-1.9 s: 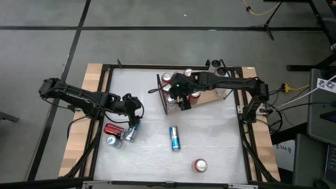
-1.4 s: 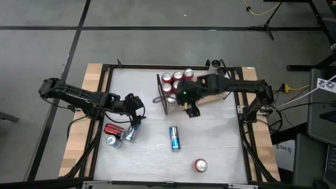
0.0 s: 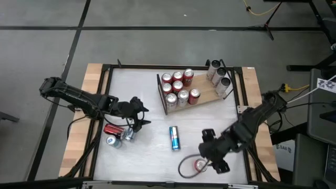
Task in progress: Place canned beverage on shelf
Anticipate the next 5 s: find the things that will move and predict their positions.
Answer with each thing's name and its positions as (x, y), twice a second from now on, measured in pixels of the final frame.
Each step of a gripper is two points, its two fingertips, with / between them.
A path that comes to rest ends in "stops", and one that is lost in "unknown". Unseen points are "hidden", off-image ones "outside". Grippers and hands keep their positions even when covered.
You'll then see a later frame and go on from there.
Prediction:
robot's right gripper: (208, 165)/(203, 149) (205, 173)/(198, 158) (205, 174)/(198, 160) (203, 175)/(195, 161) (201, 174)/(194, 161) (198, 170)/(193, 159) (190, 148)/(191, 137) (188, 131)/(196, 125) (195, 126)/(205, 123) stops

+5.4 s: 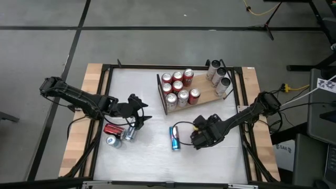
red soda can: (200, 131) (200, 131) (200, 131) (198, 130) (198, 130) (198, 130) (197, 130) (196, 129) (195, 129) (195, 126) (193, 110)

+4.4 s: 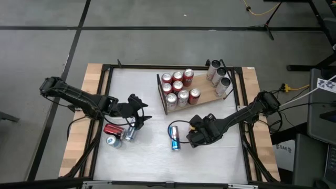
red soda can: (195, 130) (194, 113) (192, 96) (191, 79) (189, 81) (188, 84) stops
robot's right gripper: (192, 130)/(200, 123) (194, 126)/(202, 121) (192, 107)/(201, 101) (193, 74)/(203, 69) (191, 78)/(201, 74) (189, 81)/(198, 76) (186, 84)/(195, 79) (185, 85)/(195, 81) (185, 86)/(195, 80) (188, 84)/(199, 78) (195, 82)/(206, 74)

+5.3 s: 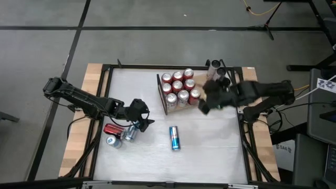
slim blue and silver can: (174, 138) (174, 138) (174, 138) (174, 138) (174, 138) (175, 138) (178, 138) (176, 136) (162, 131) (147, 129) (146, 125)
robot's left gripper: (150, 112)/(155, 121) (150, 113)/(155, 121) (150, 113)/(155, 121) (150, 112)/(155, 120) (150, 111)/(155, 119) (150, 110)/(155, 118) (150, 110)/(155, 118) (150, 110)/(155, 118) (150, 117)/(150, 129) (150, 122)/(148, 133) (152, 120)/(151, 132)
robot's right gripper: (197, 98)/(206, 87) (188, 133)/(195, 122) (177, 138)/(183, 128) (172, 131)/(181, 125) (171, 131)/(181, 126) (170, 134)/(179, 129) (174, 136)/(183, 131) (174, 135)/(180, 132) (159, 134)/(162, 127) (152, 134)/(154, 125) (148, 133)/(148, 124)

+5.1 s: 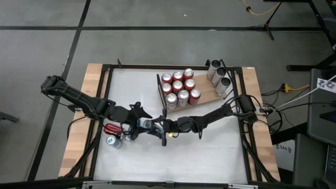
slim blue and silver can: (146, 124) (148, 124) (149, 125) (150, 125) (154, 127) (162, 126) (171, 124) hidden hidden hidden hidden
robot's left gripper: (153, 118)/(152, 130) (152, 118)/(152, 129) (152, 120)/(152, 128) (152, 119)/(152, 127) (152, 118)/(153, 126) (159, 119)/(161, 126) (178, 120)/(181, 127) (179, 118)/(183, 124) (174, 116)/(178, 124) stops
robot's right gripper: (147, 131)/(148, 122) (147, 128)/(149, 119) (147, 129)/(149, 119) (148, 131)/(150, 117) (164, 129)/(165, 115) (184, 125)/(184, 110) (196, 123)/(195, 108) (199, 126)/(197, 110) stops

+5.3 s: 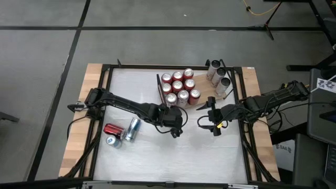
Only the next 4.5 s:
slim blue and silver can: hidden (173, 125) (173, 125) (173, 125) (173, 125) (173, 125) (174, 124) (183, 112) (193, 100) (203, 87)
robot's left gripper: (174, 115)/(180, 124) (170, 108)/(175, 118) (153, 98)/(157, 110) (144, 104)/(147, 115) (148, 111)/(150, 121) stops
robot's right gripper: (199, 126)/(197, 110) (196, 128)/(193, 112) (183, 130)/(181, 114) (175, 135)/(174, 120) (173, 130)/(173, 116) (173, 130)/(172, 116) (173, 130)/(172, 116) (173, 127)/(173, 119) (182, 121)/(181, 111) (204, 88)/(205, 79)

